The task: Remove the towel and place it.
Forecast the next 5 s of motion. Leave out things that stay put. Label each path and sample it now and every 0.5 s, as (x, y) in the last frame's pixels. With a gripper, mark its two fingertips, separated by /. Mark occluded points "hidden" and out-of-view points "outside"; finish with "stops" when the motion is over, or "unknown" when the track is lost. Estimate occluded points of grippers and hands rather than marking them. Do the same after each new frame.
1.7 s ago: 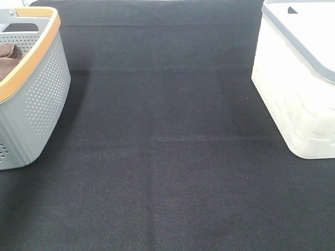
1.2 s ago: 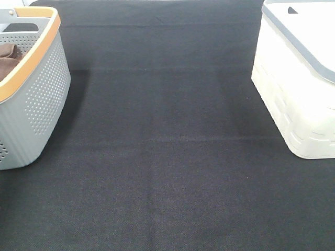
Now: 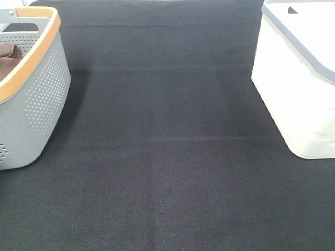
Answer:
brown towel: (5, 68) (5, 68) (5, 68) (5, 69) (18, 63) (53, 46) (88, 28) (143, 28) (167, 32) (175, 32) (173, 32)
right gripper: outside outside outside outside outside outside outside (275, 40)/(275, 21) (209, 46)/(207, 29) (149, 49)/(147, 36) (127, 56)/(136, 38)

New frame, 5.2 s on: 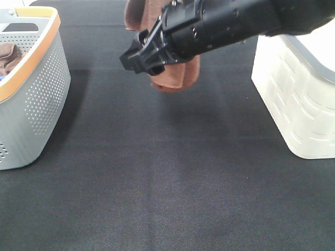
brown towel: (166, 32) (181, 32) (164, 32) (170, 32) (175, 32) (171, 33) (170, 36) (173, 37) (169, 37) (159, 40) (154, 43)
right gripper: (122, 61)/(139, 38) (140, 55)/(154, 36) (151, 61)/(166, 44) (157, 50)/(172, 35) (163, 41)/(176, 27) (170, 44)/(181, 31) (177, 43)/(185, 34) (183, 41)/(188, 35) (186, 40)/(190, 36) (182, 45)/(186, 41) (178, 48)/(182, 44)

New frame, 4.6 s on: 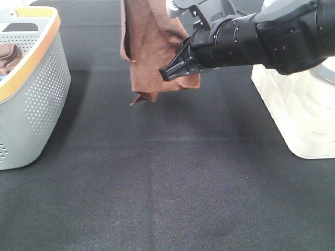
brown towel: (157, 41) (153, 43) (149, 45) (135, 47) (123, 49) (144, 49) (176, 50) (193, 50) (183, 49) (178, 49) (173, 50)
right gripper: (181, 46)/(185, 42) (177, 48)/(182, 44) (175, 51)/(179, 47) (179, 63)/(186, 54) (162, 82)/(173, 70) (144, 81)/(158, 66) (129, 71)/(143, 55) (127, 68)/(140, 52) (151, 77)/(161, 62) (169, 80)/(176, 67) (175, 78)/(182, 67)

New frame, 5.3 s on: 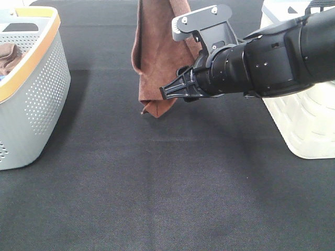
brown towel: (169, 51) (169, 54) (164, 59) (156, 66) (154, 71) (154, 73) (153, 63) (148, 54) (171, 39) (185, 33) (172, 38)
right gripper: (177, 77)/(183, 69) (185, 73)/(189, 68) (185, 73)/(190, 68) (185, 74)/(189, 68) (180, 75)/(184, 70) (181, 75)/(185, 70) (187, 55)/(191, 51) (195, 60)/(199, 55) outside outside outside

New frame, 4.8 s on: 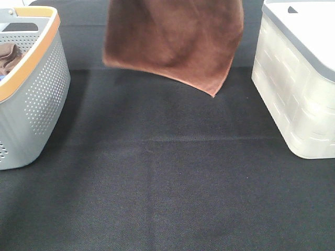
brown towel: (175, 31) (168, 48) (162, 70) (156, 93) (158, 113) (162, 133) (163, 136) stops
left gripper: outside (96, 22)/(100, 22) (90, 54)/(95, 54) (84, 88)/(89, 89) (74, 113)/(88, 118) (64, 136)/(89, 147) (58, 128)/(92, 143) (51, 59)/(91, 72) outside outside outside
right gripper: outside (210, 16)/(215, 14) (215, 56)/(219, 53) (220, 98)/(224, 96) (226, 125)/(231, 122) (233, 148)/(237, 144) (230, 140)/(239, 133) (201, 100)/(219, 91) (172, 133)/(203, 108) (228, 204)/(253, 186) outside

